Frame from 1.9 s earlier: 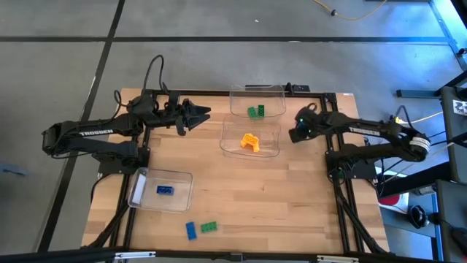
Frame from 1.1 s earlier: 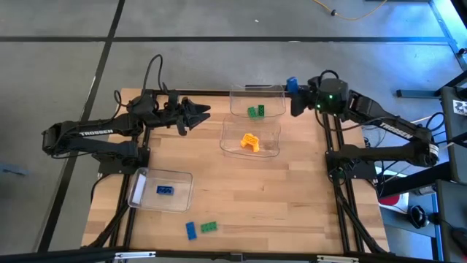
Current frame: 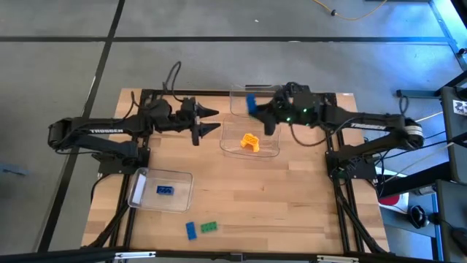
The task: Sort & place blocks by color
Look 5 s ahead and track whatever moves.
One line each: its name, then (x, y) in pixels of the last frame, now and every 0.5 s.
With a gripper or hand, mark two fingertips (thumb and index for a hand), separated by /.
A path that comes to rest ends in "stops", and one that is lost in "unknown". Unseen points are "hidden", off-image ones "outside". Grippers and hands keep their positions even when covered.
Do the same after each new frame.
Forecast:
blue block: (251, 103) (237, 123) (236, 127) (234, 132) (233, 130) (225, 124) (213, 124) (204, 125) (192, 151) (173, 185) hidden
robot's left gripper: (219, 112)/(221, 123) (225, 112)/(225, 124) (239, 121)/(237, 135) (239, 121)/(238, 135) (239, 125)/(238, 136) (236, 123)/(236, 128) (217, 116)/(217, 122) (207, 120)/(207, 126) (205, 142)/(204, 147) (169, 194)/(169, 199) (165, 195)/(165, 201)
robot's right gripper: (249, 113)/(252, 108) (236, 133)/(238, 127) (236, 137)/(237, 131) (234, 142)/(234, 136) (232, 140)/(232, 134) (234, 138)/(235, 129) (257, 130)/(261, 118) (260, 129)/(263, 116) (260, 129)/(263, 116) (260, 126)/(265, 113) (260, 125)/(265, 112)

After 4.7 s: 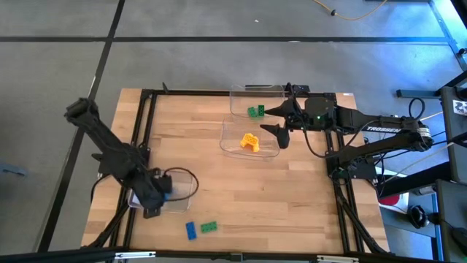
robot's left gripper: (164, 198)/(164, 204) (166, 195)/(165, 201) (165, 196)/(164, 202) (165, 192)/(165, 205) (171, 183)/(170, 195) (188, 156)/(188, 166) (193, 114)/(194, 125) (193, 105)/(193, 117) (197, 113)/(197, 124) (208, 177)/(208, 189) (196, 228)/(185, 238)
robot's right gripper: (260, 126)/(265, 113) (260, 125)/(265, 112) (260, 124)/(265, 111) (260, 124)/(265, 111) (260, 124)/(265, 111) (260, 124)/(265, 111) (260, 124)/(265, 111) (260, 125)/(265, 112) (260, 125)/(265, 112) (263, 129)/(267, 116) (264, 133)/(269, 122)

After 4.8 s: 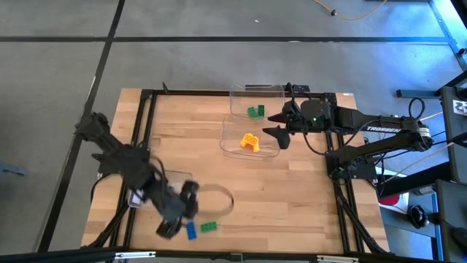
blue block: (191, 231) (191, 231) (191, 231) (191, 231) hidden hidden (198, 150) (199, 151) (199, 146) (201, 143) (205, 143)
robot's left gripper: (198, 210)/(191, 225) (197, 235)/(185, 241) (198, 234)/(187, 239) (198, 232)/(186, 237) (197, 231)/(191, 234) (197, 220)/(192, 227) (200, 144)/(200, 153) (202, 147)/(202, 154) (200, 139)/(202, 145) (203, 138)/(205, 144) (208, 139)/(208, 145)
robot's right gripper: (263, 130)/(268, 119) (263, 133)/(269, 123) (260, 136)/(266, 126) (260, 136)/(267, 126) (261, 136)/(267, 126) (262, 138)/(269, 127) (262, 138)/(268, 127) (262, 138)/(268, 128) (258, 138)/(262, 126) (256, 138)/(259, 125) (254, 136)/(258, 124)

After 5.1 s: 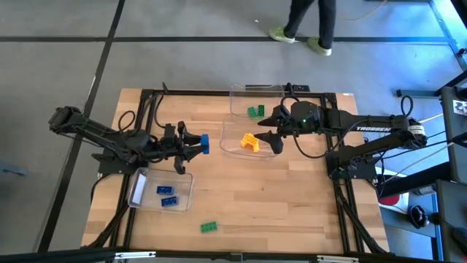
blue block: (205, 144) (205, 144) (205, 144) (199, 142) (195, 158) (178, 183) (168, 191) hidden hidden hidden (163, 194)
robot's left gripper: (208, 140)/(208, 146) (209, 140)/(209, 146) (209, 140)/(209, 146) (202, 138)/(202, 145) (203, 148)/(203, 154) (177, 184)/(177, 190) (165, 193)/(168, 198) (162, 191)/(168, 193) (161, 190)/(169, 193) (160, 188)/(171, 193) (185, 147)/(190, 159)

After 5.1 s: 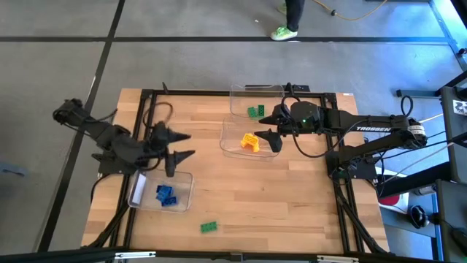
human hand: outside outside outside outside outside outside (339, 14)/(341, 21) (365, 5)/(361, 10) (376, 13)/(367, 18) (381, 20)/(372, 25) outside
robot's left gripper: (191, 138)/(195, 152) (196, 134)/(198, 150) (197, 137)/(198, 152) (218, 172)/(219, 188) (222, 219)/(224, 235) (213, 219)/(215, 234) (214, 221)/(215, 236) (214, 218)/(216, 232) (216, 218)/(214, 232) (216, 218)/(214, 232) (214, 222)/(214, 231)

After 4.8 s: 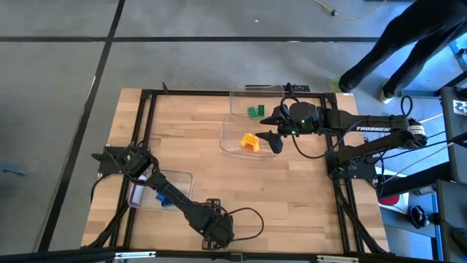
green block: hidden hidden hidden (196, 130) (188, 131) (179, 132) (170, 133) (190, 135) (207, 135) (222, 134) (228, 134)
robot's left gripper: (214, 220)/(213, 233) (213, 223)/(213, 230) (218, 196)/(219, 203) (204, 134)/(209, 140) (187, 131)/(191, 137) (179, 136)/(183, 141) (171, 128)/(171, 134) (188, 128)/(188, 134) (219, 125)/(219, 130) (232, 127)/(231, 132) (232, 128)/(231, 133)
robot's right gripper: (256, 135)/(260, 123) (256, 135)/(260, 123) (256, 136)/(261, 124) (257, 136)/(261, 125) (257, 136)/(261, 125) (255, 136)/(260, 124) (239, 132)/(244, 123) (228, 138)/(230, 128) (222, 148)/(221, 136) (220, 145)/(220, 133) (220, 143)/(220, 134)

